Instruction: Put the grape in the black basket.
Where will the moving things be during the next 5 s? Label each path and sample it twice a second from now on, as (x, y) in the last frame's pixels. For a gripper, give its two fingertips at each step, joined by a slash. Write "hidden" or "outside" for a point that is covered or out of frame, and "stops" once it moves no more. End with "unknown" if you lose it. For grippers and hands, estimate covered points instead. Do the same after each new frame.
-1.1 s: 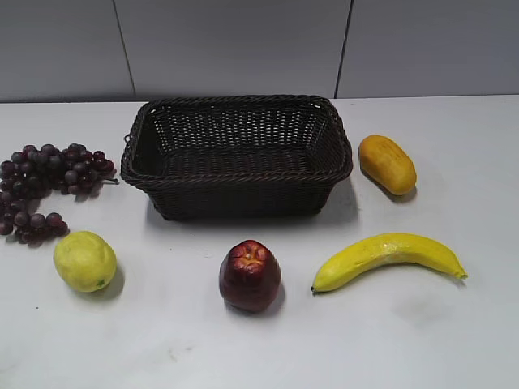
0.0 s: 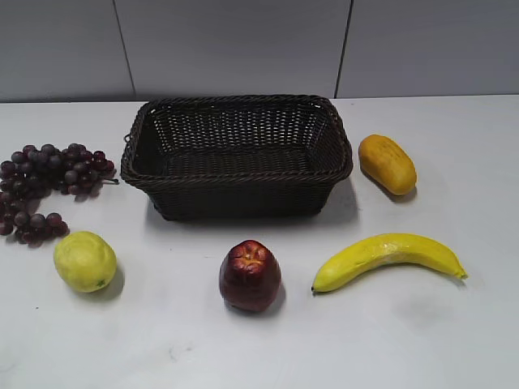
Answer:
bunch of dark purple grapes: (46, 188) (46, 188) (46, 188) (46, 188) (47, 187) (49, 187) (46, 124) (49, 29) (134, 71) (218, 113) (235, 152)
robot's left gripper: outside outside outside outside/(7, 159) outside/(44, 176) (24, 194)/(57, 199) (18, 167)/(38, 169) outside outside (224, 113)/(239, 122) (208, 95)/(244, 115)

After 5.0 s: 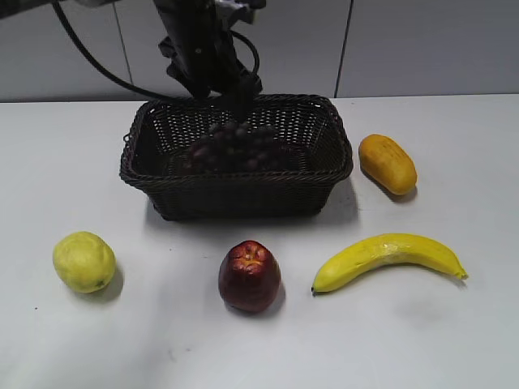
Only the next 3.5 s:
robot's left gripper: (211, 102)/(245, 121) outside outside outside stops

